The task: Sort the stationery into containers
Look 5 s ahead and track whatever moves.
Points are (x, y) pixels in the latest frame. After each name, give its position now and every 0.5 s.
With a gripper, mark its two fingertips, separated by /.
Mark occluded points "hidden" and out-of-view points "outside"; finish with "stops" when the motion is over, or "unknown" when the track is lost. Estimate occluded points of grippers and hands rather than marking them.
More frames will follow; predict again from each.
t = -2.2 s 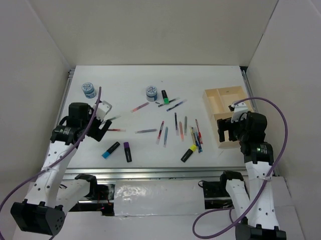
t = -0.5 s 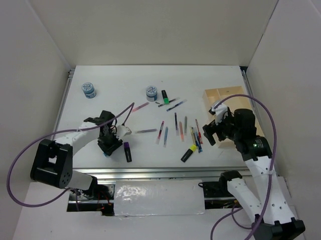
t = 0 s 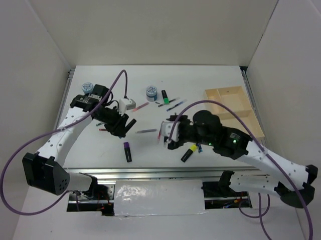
blue-capped black highlighter: (127, 128) (136, 133) (140, 138) (144, 140) (161, 126) (203, 90) (214, 95) (214, 96) (214, 97) (213, 100) (213, 102)
robot's left gripper: (123, 132)/(126, 136) (136, 141)/(137, 144) (139, 143)/(141, 146) (141, 145)/(142, 148) (129, 129)/(136, 136) (111, 111)/(123, 114) (109, 116)/(122, 118) (107, 116)/(121, 118) (107, 116)/(121, 119) (108, 118)/(120, 122) (115, 132)/(116, 148)
robot's right gripper: (165, 135)/(166, 120) (148, 144)/(144, 131) (146, 144)/(141, 134) (145, 142)/(143, 139) (152, 139)/(151, 137) (211, 89)/(212, 89) (213, 99)/(214, 99) (213, 98)/(214, 98) (212, 99)/(214, 99) (209, 99)/(215, 99) (209, 94)/(215, 93)

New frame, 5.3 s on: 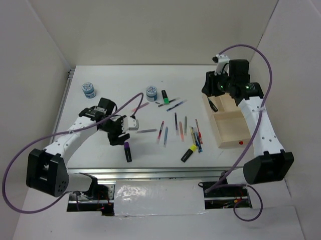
purple-capped black highlighter: (127, 152) (127, 152) (128, 153) (128, 154) (128, 155) (129, 155) (133, 146) (141, 119) (145, 111) (147, 108) (195, 94)
robot's left gripper: (123, 133)/(124, 144) (123, 135)/(134, 141) (117, 146)/(129, 148) (125, 146)/(131, 147) (125, 146)/(135, 147) (129, 148)/(134, 149) (133, 143)/(138, 143) (140, 107)/(144, 106) (142, 102)/(146, 100) (141, 100)/(146, 97) (109, 92)/(122, 86)
robot's right gripper: (203, 90)/(209, 89) (200, 104)/(206, 102) (201, 106)/(208, 105) (202, 107)/(208, 105) (201, 107)/(207, 106) (196, 109)/(202, 107) (193, 109)/(199, 107) (171, 114)/(180, 108) (143, 114)/(153, 110) (144, 108)/(145, 108) (192, 94)/(194, 94)

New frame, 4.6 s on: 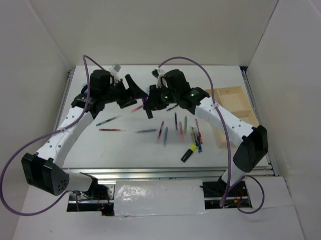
purple-capped black highlighter: (147, 108) (198, 95) (215, 102) (214, 104) (214, 104) (214, 104) (214, 104) (214, 104) (214, 104) hidden hidden
yellow-capped black highlighter: (189, 154) (189, 154) (189, 154) (189, 154) (189, 154) (189, 154) hidden hidden (144, 82) (148, 89) (167, 90)
robot's left gripper: (137, 101)/(147, 95) (104, 93)/(118, 89) (101, 100)/(117, 99) (104, 102)/(119, 103) (158, 141)/(166, 149) (184, 149)/(192, 156) (182, 155)/(187, 159) (179, 146)/(182, 148) (143, 92)/(147, 92) (146, 98)/(150, 98) (143, 98)/(155, 98)
robot's right gripper: (145, 107)/(146, 107) (206, 93)/(208, 93) (214, 105)/(216, 105) (211, 104)/(218, 103) (224, 90)/(232, 90) (230, 97)/(238, 99) (231, 97)/(238, 99) (230, 96)/(237, 97) (187, 88)/(196, 87) (148, 90)/(159, 90) (146, 92)/(148, 92)

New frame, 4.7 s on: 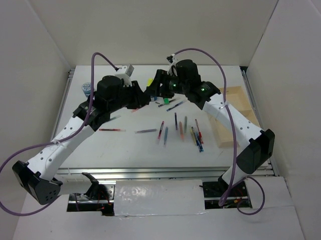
yellow-capped black highlighter: (148, 89) (183, 90) (217, 91) (216, 98) (213, 105) stops
robot's left gripper: (146, 99)/(151, 99) (139, 98)/(154, 97) (119, 99)/(135, 101) (122, 105)/(137, 107) (121, 105)/(137, 107) (118, 105)/(133, 105) (161, 93)/(176, 94) (156, 98)/(169, 95) (163, 100)/(173, 98) (162, 98)/(173, 96) (162, 98)/(170, 96)
robot's right gripper: (145, 93)/(152, 94) (157, 87)/(159, 88) (216, 92)/(218, 92) (215, 103)/(217, 103) (212, 105)/(218, 103) (195, 82)/(200, 80) (201, 87)/(207, 87) (214, 93)/(220, 92) (211, 96)/(218, 96) (211, 98)/(217, 98) (211, 99)/(217, 98)

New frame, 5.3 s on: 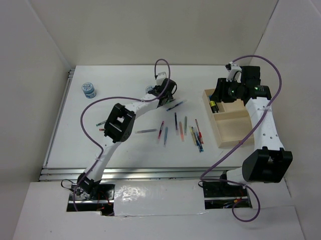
green-capped black highlighter: hidden (162, 92) (153, 113) (156, 128) (158, 131) (162, 131) (183, 119) (210, 97) (213, 98) (215, 104) (215, 104)
robot's left gripper: (164, 97)/(169, 96) (161, 78)/(166, 77) (152, 119)/(155, 117) (155, 130)/(159, 129) (159, 132)/(162, 132) (159, 132)/(164, 132) (128, 97)/(139, 93) (116, 95)/(131, 94) (116, 99)/(130, 99) (115, 100)/(130, 102) (122, 104)/(131, 109)
robot's right gripper: (211, 99)/(217, 98) (209, 97)/(216, 95) (190, 120)/(194, 104) (169, 139)/(167, 126) (166, 137)/(164, 128) (164, 131)/(164, 129) (187, 119)/(188, 117) (210, 99)/(211, 98) (214, 101)/(215, 101) (213, 103)/(219, 102) (205, 89)/(211, 87)

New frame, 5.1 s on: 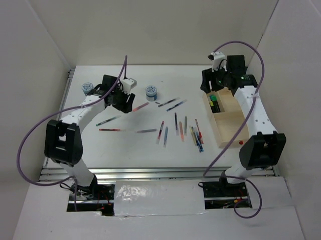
pink pen: (140, 107) (140, 107) (140, 107) (138, 107) (146, 113) (155, 122) (156, 127) (175, 124) (210, 121) (227, 126) (225, 130)
robot's left gripper: (124, 105)/(132, 110) (137, 105)/(141, 109) (137, 107)/(140, 109) (135, 108)/(135, 108) (143, 111)/(144, 111) (150, 128)/(151, 128) (154, 132)/(154, 132) (135, 110)/(142, 110) (117, 101)/(128, 102) (113, 105)/(125, 105) (109, 108)/(121, 107)
robot's right gripper: (201, 88)/(211, 84) (197, 96)/(210, 88) (197, 97)/(209, 89) (191, 103)/(202, 93) (179, 117)/(183, 105) (162, 132)/(160, 119) (157, 130)/(156, 127) (169, 134)/(169, 133) (220, 120)/(221, 119) (223, 131)/(224, 131) (223, 134)/(224, 134)

